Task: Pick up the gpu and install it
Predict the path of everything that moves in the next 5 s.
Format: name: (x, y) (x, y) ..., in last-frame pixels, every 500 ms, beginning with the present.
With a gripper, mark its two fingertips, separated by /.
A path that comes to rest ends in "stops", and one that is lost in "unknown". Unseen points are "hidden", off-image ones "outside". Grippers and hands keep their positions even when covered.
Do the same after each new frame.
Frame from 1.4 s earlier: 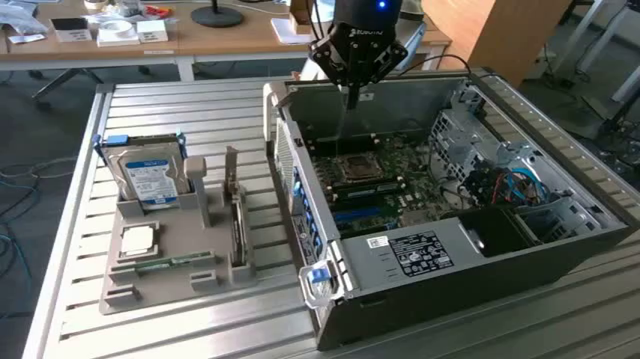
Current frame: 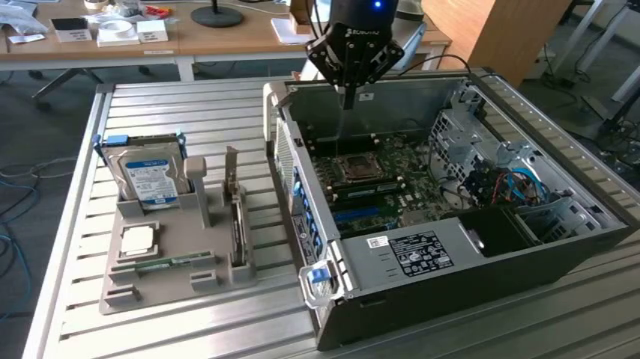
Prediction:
gripper: (345, 104)/(344, 104) (341, 105)/(340, 105) (337, 105)/(336, 105) (333, 105)/(333, 105) (329, 106)/(329, 106) (325, 106)/(324, 106) (321, 106)/(321, 106) (318, 107)/(317, 107) (313, 107)/(313, 107) (309, 107)/(309, 107) (306, 108)/(305, 108)

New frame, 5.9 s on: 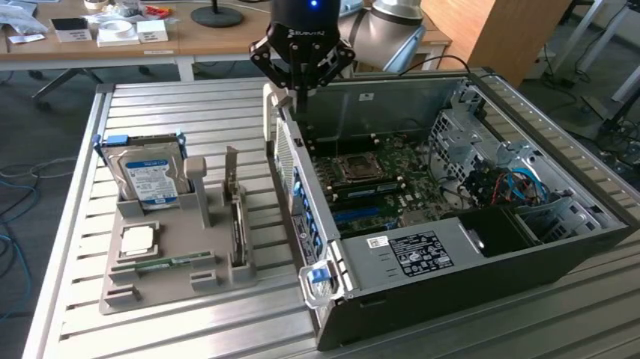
gripper: (299, 108)/(298, 108) (294, 109)/(294, 109) (287, 109)/(286, 109) (280, 110)/(280, 110) (274, 110)/(273, 110) (268, 111)/(267, 111) (261, 111)/(261, 111) (251, 112)/(251, 112) (244, 113)/(243, 113) (238, 113)/(237, 113) (234, 114)/(233, 114)

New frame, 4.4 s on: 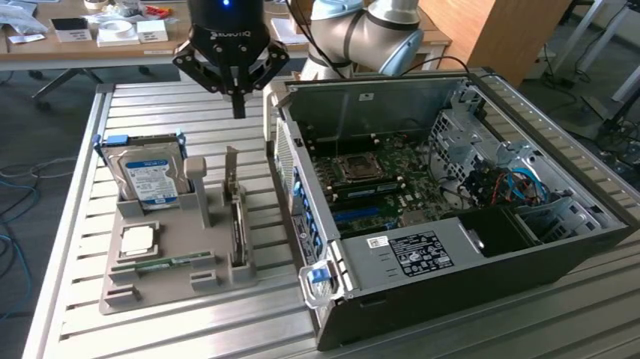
gripper: (239, 113)/(238, 113) (234, 114)/(233, 114) (233, 114)/(232, 114) (231, 114)/(230, 114) (230, 114)/(230, 114) (230, 114)/(229, 114) (230, 116)/(229, 116) (230, 119)/(230, 119) (230, 122)/(230, 122) stops

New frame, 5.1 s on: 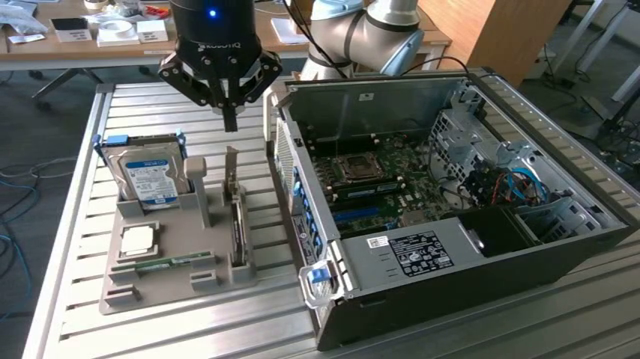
gripper: (231, 126)/(230, 126) (231, 128)/(230, 128) (231, 131)/(230, 131) (231, 134)/(231, 134) (231, 136)/(230, 136) (231, 139)/(230, 139) (229, 143)/(229, 143) (224, 144)/(224, 144) stops

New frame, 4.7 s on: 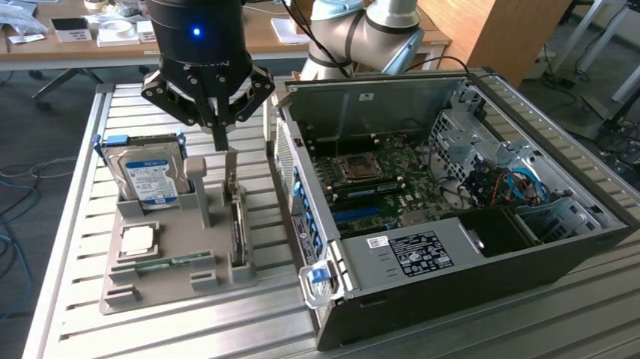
gripper: (222, 145)/(221, 145) (222, 145)/(221, 145) (229, 144)/(214, 146) (236, 143)/(206, 145) (240, 142)/(202, 145) (240, 142)/(202, 145) (240, 143)/(202, 146) (240, 147)/(203, 150) (241, 152)/(204, 155) stops

